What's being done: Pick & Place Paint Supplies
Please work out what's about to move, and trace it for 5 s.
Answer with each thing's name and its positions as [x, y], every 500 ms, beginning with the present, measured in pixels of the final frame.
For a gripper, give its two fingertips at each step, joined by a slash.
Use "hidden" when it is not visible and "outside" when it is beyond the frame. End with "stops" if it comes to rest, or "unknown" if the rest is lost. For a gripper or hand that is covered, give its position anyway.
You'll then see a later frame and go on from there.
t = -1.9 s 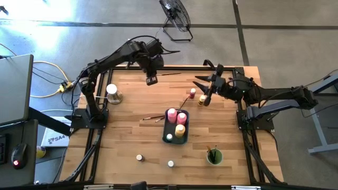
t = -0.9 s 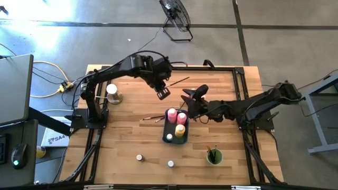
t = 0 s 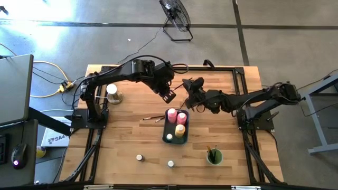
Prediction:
thin dark paintbrush: [182, 84] [182, 84] [182, 85] [182, 85] [183, 85] [192, 80] [210, 73] [227, 83] [225, 98] [223, 117] [226, 138]
robot's left gripper: [168, 93]/[168, 93] [168, 93]/[168, 93] [171, 96]/[171, 96] [173, 96]/[176, 100] [174, 94]/[177, 98] [168, 85]/[171, 88] [168, 84]/[171, 87] [168, 80]/[171, 84] stops
robot's right gripper: [183, 84]/[183, 80] [183, 82]/[183, 80] [182, 83]/[182, 83] [182, 83]/[182, 82] [183, 82]/[183, 82] [186, 80]/[186, 80] [208, 73]/[208, 73] [226, 82]/[226, 82] [220, 101]/[220, 101] [216, 119]/[216, 119] [224, 145]/[224, 145]

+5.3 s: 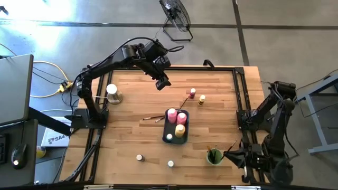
thin dark paintbrush: [228, 150] [219, 151] [215, 152] [214, 153] stops
robot's left gripper: [168, 80]/[170, 85] [168, 80]/[171, 85] [168, 78]/[170, 84] [167, 78]/[170, 83] [167, 78]/[170, 83] [167, 78]/[170, 83] [167, 78]/[170, 83] [167, 78]/[170, 83] [167, 75]/[170, 80] [171, 71]/[174, 77] [174, 71]/[175, 79]
robot's right gripper: [225, 153]/[225, 153] [217, 155]/[217, 155] [215, 152]/[215, 152] [213, 153]/[213, 153] [213, 156]/[214, 154] [216, 153]/[216, 150] [224, 132]/[224, 130] [223, 130]/[224, 128] [223, 129]/[223, 127] [217, 110]/[218, 108] [207, 100]/[209, 99]

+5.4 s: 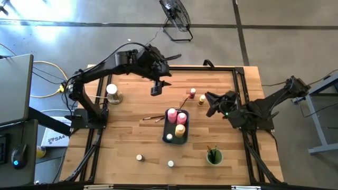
robot's left gripper: [171, 77]/[171, 85] [170, 77]/[170, 85] [163, 66]/[165, 73] [162, 68]/[164, 74] [158, 71]/[161, 77] [153, 62]/[157, 67] [150, 59]/[155, 64] [150, 61]/[155, 66] [153, 64]/[155, 67] stops
robot's right gripper: [206, 94]/[207, 93] [204, 94]/[205, 93] [201, 86]/[203, 85] [195, 84]/[196, 82] [195, 75]/[196, 74] [195, 74]/[196, 73] [195, 74]/[196, 73] [196, 78]/[197, 77] [201, 95]/[202, 94] [209, 101]/[209, 101] [208, 101]/[208, 101]

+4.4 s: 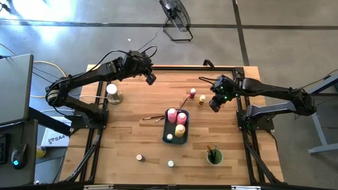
small yellow paint bottle: [202, 100] [202, 100] [202, 100] [202, 100] [202, 100] [202, 100] [202, 100] [202, 100] [200, 101] [198, 102] [196, 104]
robot's right gripper: [209, 102]/[209, 102] [208, 102]/[208, 102] [210, 95]/[210, 95] [208, 92]/[208, 92] [207, 95]/[207, 95] [209, 96]/[209, 96] [206, 96]/[206, 96] [204, 97]/[204, 97] [202, 100]/[202, 100] [200, 103]/[200, 103] [199, 103]/[199, 103]

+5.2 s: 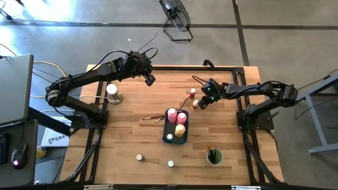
robot's right gripper: [200, 101]/[200, 101] [199, 98]/[199, 98] [199, 99]/[199, 99] [197, 101]/[197, 101] [195, 105]/[195, 105] [195, 106]/[195, 106] [194, 104]/[194, 104] [199, 108]/[199, 108] [203, 111]/[203, 111] [199, 106]/[199, 106] [196, 104]/[196, 104]

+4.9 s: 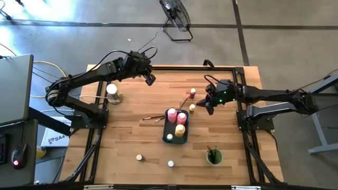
robot's left gripper: [152, 66]/[153, 68] [152, 67]/[154, 69] [155, 72]/[157, 73] [157, 79]/[158, 81] [157, 79]/[158, 81] [157, 79]/[158, 81] [156, 80]/[157, 82] [155, 81]/[156, 83] stops
robot's right gripper: [196, 104]/[196, 104] [196, 105]/[196, 105] [196, 108]/[196, 108] [193, 104]/[193, 104] [194, 98]/[194, 98] [183, 109]/[183, 109] [190, 118]/[190, 118] [187, 122]/[187, 122] [187, 125]/[187, 125] [184, 124]/[184, 124] [184, 127]/[184, 127]

